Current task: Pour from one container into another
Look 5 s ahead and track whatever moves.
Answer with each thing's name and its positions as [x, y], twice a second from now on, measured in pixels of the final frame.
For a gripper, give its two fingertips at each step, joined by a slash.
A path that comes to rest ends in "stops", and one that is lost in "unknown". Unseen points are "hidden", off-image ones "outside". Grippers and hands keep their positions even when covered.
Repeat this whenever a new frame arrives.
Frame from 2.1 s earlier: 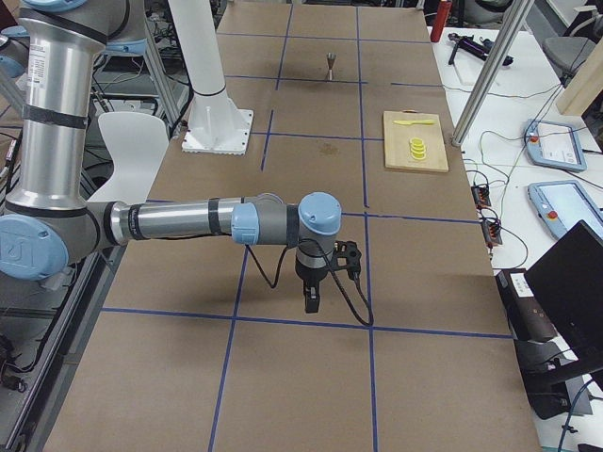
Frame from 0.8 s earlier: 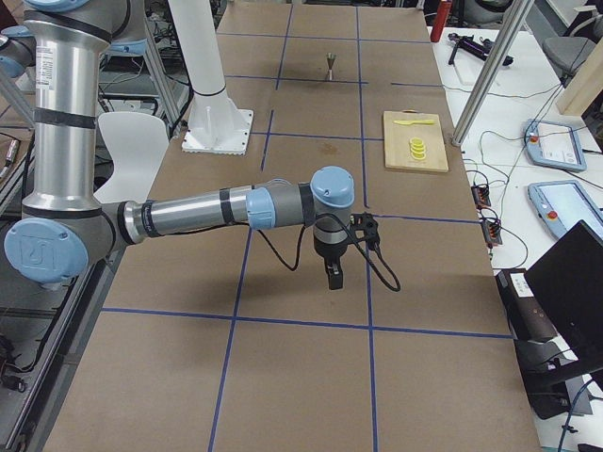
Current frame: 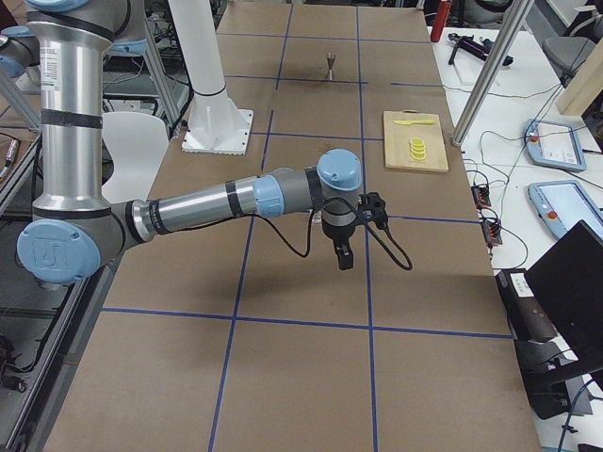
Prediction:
robot's left gripper: outside [358, 0]/[347, 6] [353, 30]/[344, 34] [347, 37]/[341, 43] [339, 37]/[336, 47] [336, 38]/[334, 47] [333, 42]/[332, 50] [331, 49]/[330, 59] [330, 56]/[328, 65] [329, 60]/[327, 70] [330, 66]/[328, 76]

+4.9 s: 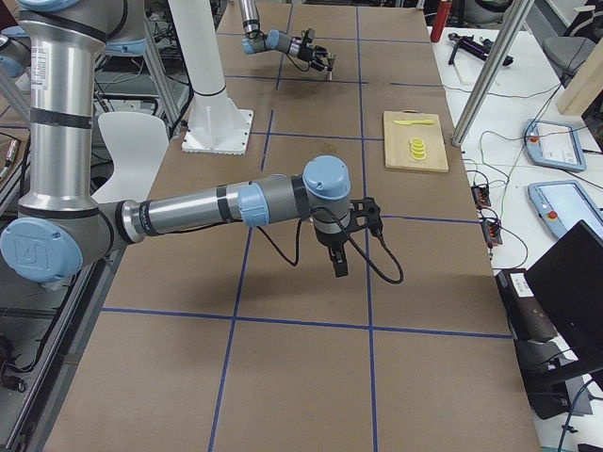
robot's left gripper: [329, 64]/[328, 75] [330, 67]/[328, 77] [330, 67]/[328, 77] [330, 71]/[328, 78] [330, 71]/[329, 77] [329, 72]/[328, 77] [329, 73]/[328, 77] [329, 74]/[329, 76] [329, 72]/[329, 74] [328, 72]/[326, 75] [322, 78]/[320, 80]

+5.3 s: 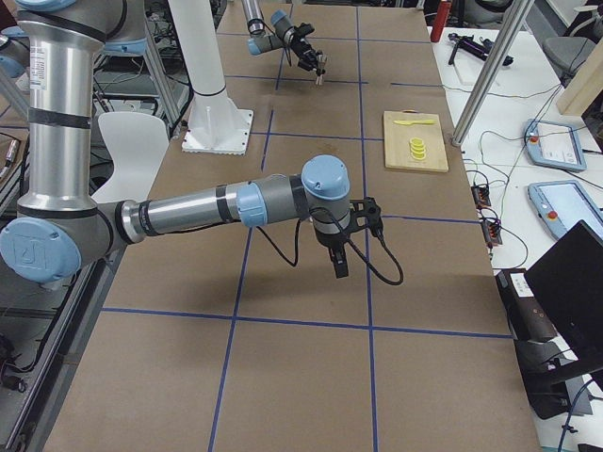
steel jigger: [320, 70] [328, 78] [335, 86] [336, 95] [330, 103] [325, 109] hidden [325, 108] stops
robot's left gripper: [320, 79]/[316, 81] [322, 86]/[318, 88] [334, 96]/[330, 98] [333, 106]/[328, 107] [324, 117]/[319, 118] [323, 120]/[318, 121] [323, 119]/[318, 120] stops
robot's right gripper: [333, 242]/[341, 273] [333, 241]/[341, 271] [333, 240]/[342, 271] [333, 240]/[341, 271] [333, 240]/[341, 270] [343, 222]/[347, 253] [345, 183]/[345, 211] [335, 163]/[331, 185] [328, 166]/[324, 186] [327, 179]/[324, 198] [325, 190]/[321, 209]

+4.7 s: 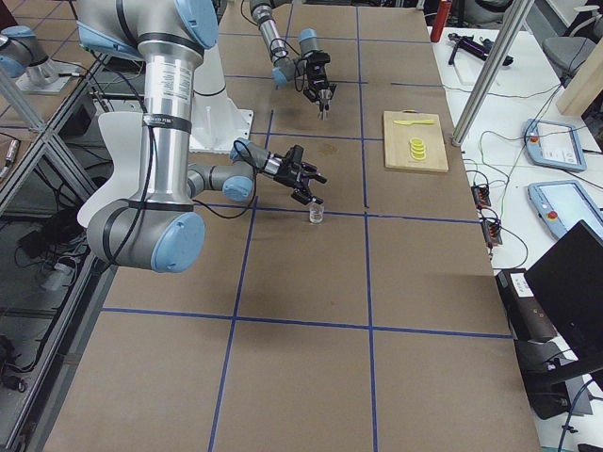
small clear glass cup: [317, 214] [317, 214] [317, 214] [317, 214] [317, 214] [317, 214] [317, 212] [317, 207] [318, 203] [322, 182] [326, 161]
robot's right gripper: [326, 183]/[322, 203] [324, 192]/[320, 211] [321, 196]/[318, 214] [321, 199]/[317, 217] [321, 201]/[317, 219] [321, 204]/[317, 222] [322, 208]/[319, 222] [323, 210]/[321, 219] [324, 201]/[323, 211] [330, 178]/[329, 186] [332, 163]/[333, 169]

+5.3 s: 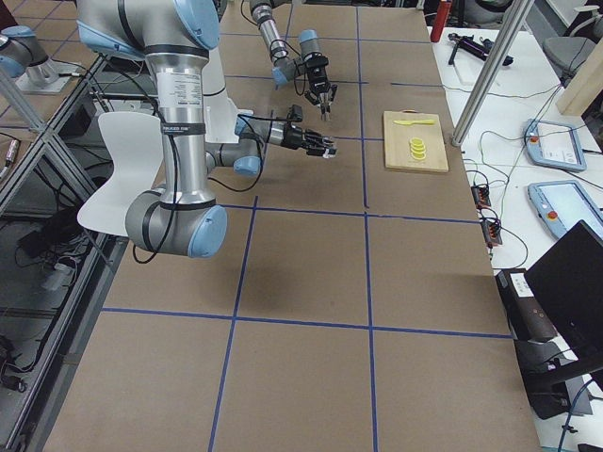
small clear glass cup: [329, 150] [331, 126] [333, 114] [334, 103] [334, 99] [333, 98] [333, 97] [333, 94] stops
robot's right gripper: [333, 147]/[335, 153] [336, 123]/[338, 129] [338, 106]/[340, 109] [338, 101]/[341, 101] [337, 101]/[340, 99] [337, 100]/[340, 98] [335, 101]/[339, 98] [336, 96]/[339, 91] stops

